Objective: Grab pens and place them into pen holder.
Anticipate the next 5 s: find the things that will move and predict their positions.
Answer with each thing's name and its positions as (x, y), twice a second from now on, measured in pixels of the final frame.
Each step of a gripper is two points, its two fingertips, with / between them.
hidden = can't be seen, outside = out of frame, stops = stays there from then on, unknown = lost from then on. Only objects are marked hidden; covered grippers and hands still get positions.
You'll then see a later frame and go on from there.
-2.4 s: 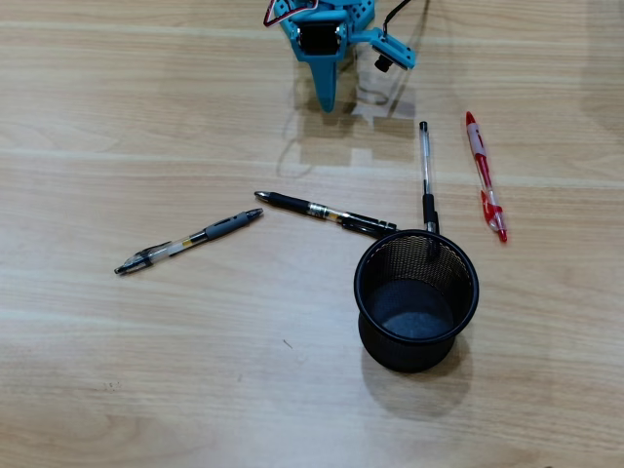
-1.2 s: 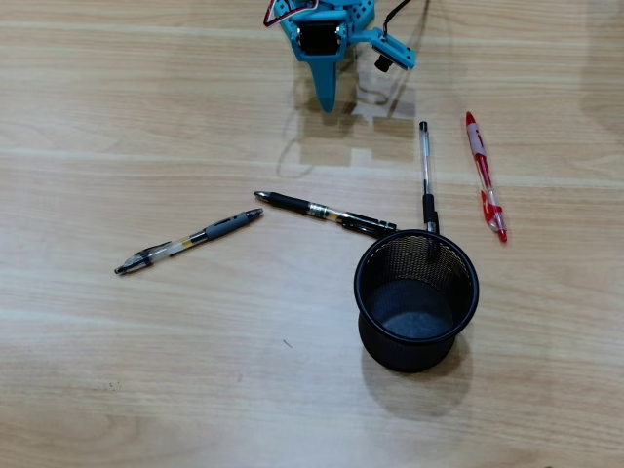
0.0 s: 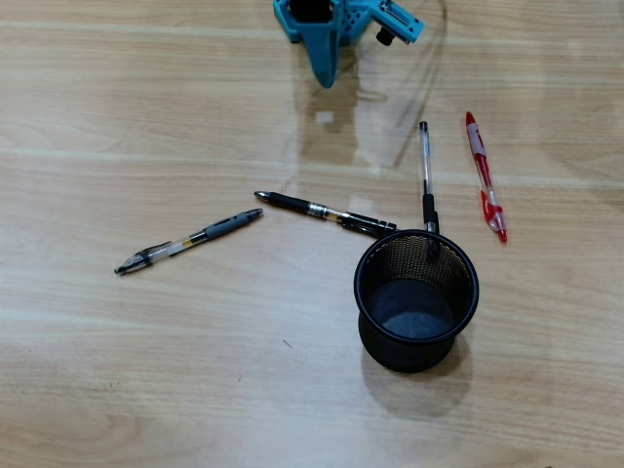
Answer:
red pen: (487, 176) (487, 176) (487, 176) (487, 176) (487, 176) (499, 173) (518, 164) (529, 156) (531, 145) (474, 98) (476, 97)
blue robot gripper: (327, 87)/(330, 84) (403, 79)/(410, 78) (489, 90)/(497, 88) (494, 129)/(534, 118) (467, 150)/(525, 142) (472, 163)/(530, 154) (504, 165)/(538, 156) (521, 164)/(539, 157) (520, 152)/(537, 144) (457, 107)/(481, 95) (458, 117)/(487, 106)

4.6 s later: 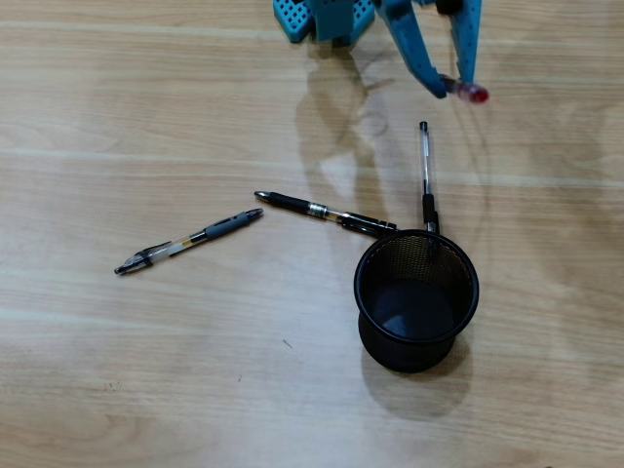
red pen: (459, 88) (480, 99) (448, 197) (417, 294) (414, 313) stops
blue robot gripper: (442, 97)/(467, 84) (462, 122)/(491, 112) (423, 193)/(462, 182) (384, 265)/(433, 252) (378, 257)/(424, 245) (389, 174)/(412, 170) (408, 133)/(419, 132) (428, 142)/(441, 140) (411, 159)/(446, 155) (400, 173)/(449, 168) (414, 179)/(454, 175)

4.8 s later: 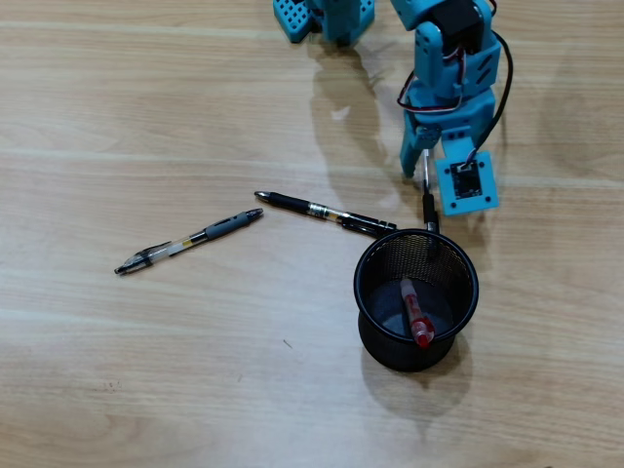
clear pen with black cap: (428, 190) (431, 189) (453, 187) (452, 164) (460, 152) (479, 177) (441, 260) (401, 317) stops
blue robot gripper: (409, 176)/(453, 173) (423, 183)/(455, 178) (436, 176)/(460, 170) (431, 156)/(451, 151) (436, 165)/(457, 159) (452, 210)/(474, 204) (423, 266)/(455, 259) (384, 271)/(434, 259) (341, 202)/(374, 196) (320, 140)/(329, 139) (302, 175)/(311, 170)

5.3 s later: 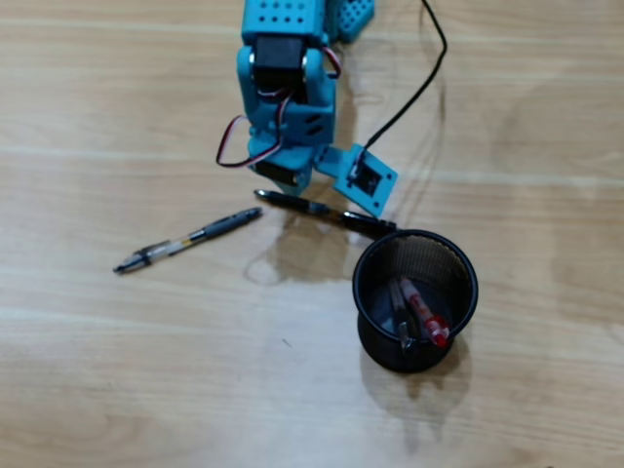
red pen: (424, 313) (424, 313) (424, 313) (424, 313) (424, 313) (424, 313) (424, 313) (424, 313) (414, 314) (406, 313) (406, 312)
black retractable pen: (327, 213) (327, 213) (327, 213) (331, 207) (334, 172) (358, 115) (438, 148) (451, 228) (436, 288) (427, 317) (427, 317)
blue robot gripper: (292, 195)/(300, 188) (298, 219)/(312, 187) (303, 219)/(319, 193) (312, 213)/(321, 196) (310, 177)/(322, 165) (323, 128)/(345, 118) (406, 179)/(433, 172) (424, 254)/(452, 248) (418, 272)/(454, 263) (412, 262)/(436, 258) (335, 182)/(345, 184)

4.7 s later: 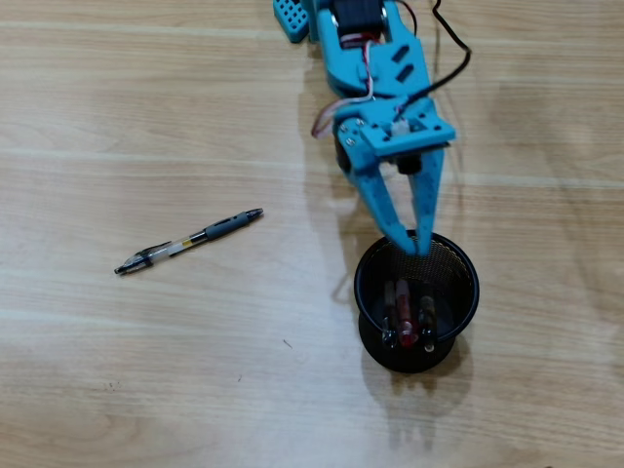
pen with grey grip: (189, 241) (189, 241) (189, 241) (189, 241) (189, 241) (189, 241) (189, 241) (189, 244) (195, 254) (200, 221) (247, 125)
blue robot gripper: (412, 254)/(423, 254) (298, 164)/(308, 167) (245, 196)/(253, 200) (190, 232)/(198, 238) (180, 237)/(191, 244) (164, 233)/(189, 248) (156, 228)/(200, 252) (176, 240)/(206, 258) (191, 249)/(209, 261) (200, 215)/(216, 225) (243, 120)/(267, 131)

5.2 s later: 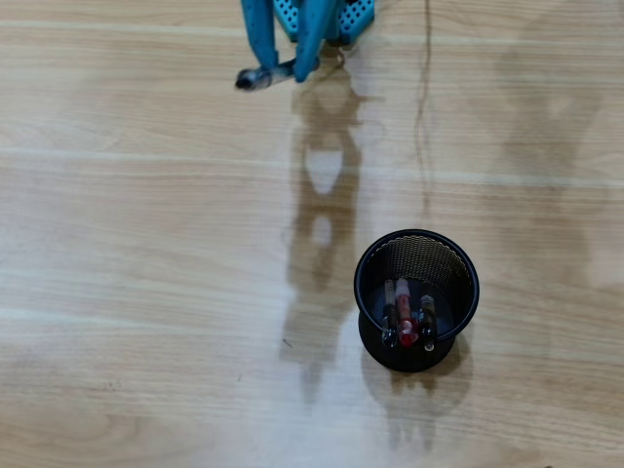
pen with grey grip: (277, 73) (436, 21) (428, 114) (421, 207) (413, 300) stops
blue robot gripper: (270, 68)/(299, 81) (423, 58)/(452, 50) (418, 131)/(449, 122) (412, 203)/(446, 194) (407, 276)/(443, 266) (433, 244)/(444, 246) (360, 125)/(366, 123) (301, 99)/(305, 97) (304, 129)/(306, 124) stops

